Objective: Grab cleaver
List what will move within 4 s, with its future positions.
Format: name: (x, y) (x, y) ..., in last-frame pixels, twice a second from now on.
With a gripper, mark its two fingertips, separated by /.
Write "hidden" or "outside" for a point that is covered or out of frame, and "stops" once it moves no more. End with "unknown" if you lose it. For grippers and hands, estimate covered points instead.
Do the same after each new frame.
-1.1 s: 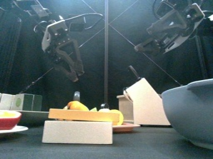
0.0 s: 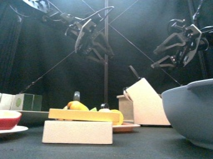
left gripper: (105, 64)/(112, 57) (102, 65)/(109, 63) (114, 67)/(119, 62) (120, 69)/(125, 64) (123, 70)/(128, 66) (126, 74)/(130, 70) (128, 77)/(132, 73) (132, 78)/(135, 75) (134, 79)/(137, 76)
right gripper: (152, 66)/(154, 52) (153, 71)/(154, 58) (156, 76)/(156, 64) (157, 77)/(157, 70) (158, 77)/(157, 75) (158, 78)/(157, 76) stops

